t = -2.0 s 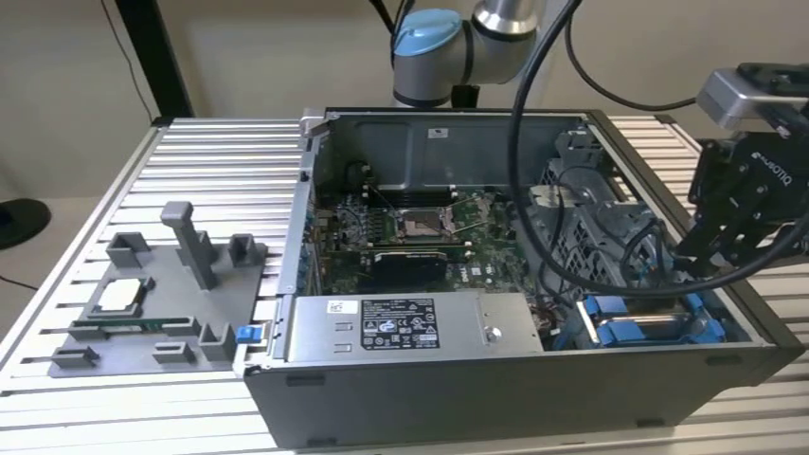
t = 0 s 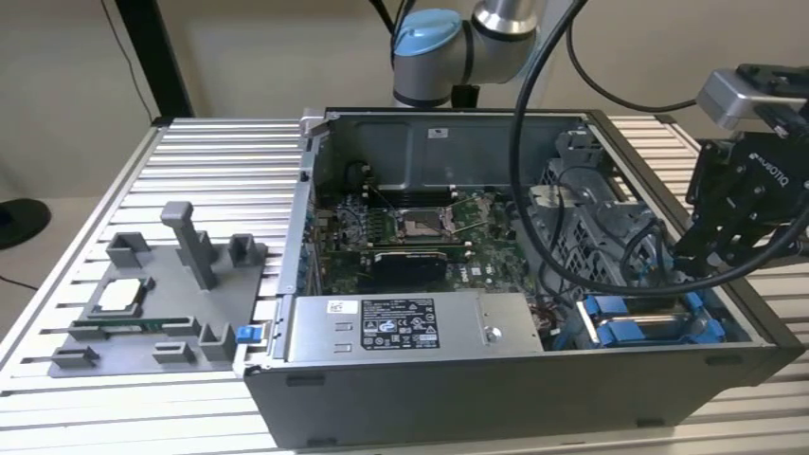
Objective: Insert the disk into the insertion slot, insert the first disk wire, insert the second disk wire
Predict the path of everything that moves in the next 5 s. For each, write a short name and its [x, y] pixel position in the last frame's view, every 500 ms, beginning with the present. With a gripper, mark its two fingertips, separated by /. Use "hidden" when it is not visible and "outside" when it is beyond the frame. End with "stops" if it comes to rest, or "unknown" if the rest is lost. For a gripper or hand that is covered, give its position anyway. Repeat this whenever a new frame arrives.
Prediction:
gripper: [676, 220]/[720, 289] [687, 261]/[687, 261] [687, 261]/[687, 261] [691, 257]/[691, 257] [695, 251]/[695, 251] [693, 248]/[693, 248] [687, 253]/[687, 253] [683, 256]/[683, 256] [677, 261]/[677, 261] [672, 265]/[672, 265] [669, 267]/[669, 267]

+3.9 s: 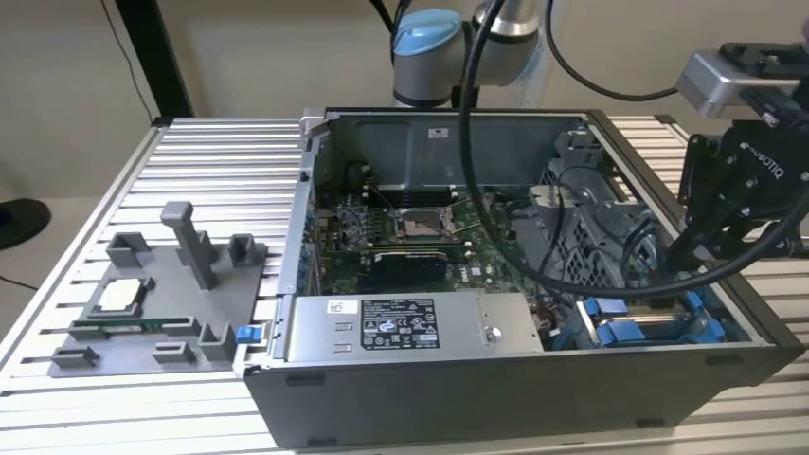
gripper: [679, 260]/[679, 260] [672, 264]/[672, 264] [670, 267]/[670, 267] [665, 270]/[665, 270] [666, 270]/[666, 270] [666, 270]/[666, 270] [666, 270]/[666, 270] [664, 273]/[664, 273] [659, 279]/[659, 279] stops

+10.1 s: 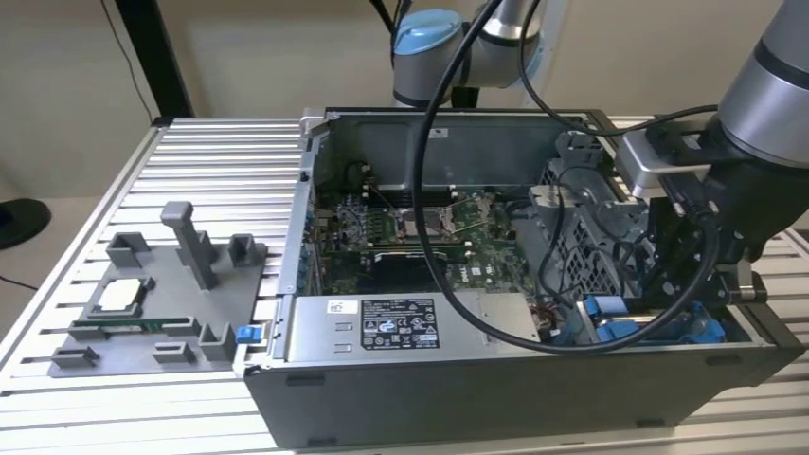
gripper: [654, 290]/[654, 290] [654, 290]/[654, 290] [655, 289]/[655, 289] [655, 288]/[655, 288] [655, 289]/[655, 289] [654, 290]/[654, 290] [652, 292]/[652, 292] [650, 295]/[650, 295] [650, 295]/[650, 295] [650, 295]/[650, 295] [637, 253]/[676, 330]

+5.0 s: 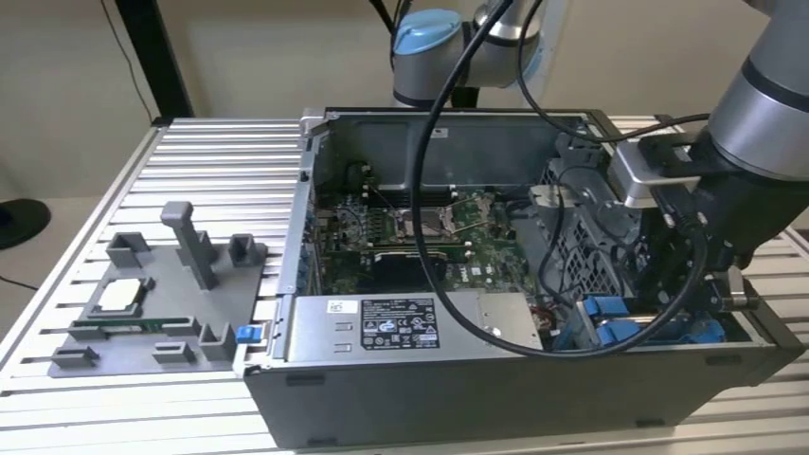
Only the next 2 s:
gripper: [637, 253]/[676, 330] [642, 246]/[682, 323] [652, 230]/[696, 308] [663, 212]/[711, 291] [668, 206]/[717, 285]

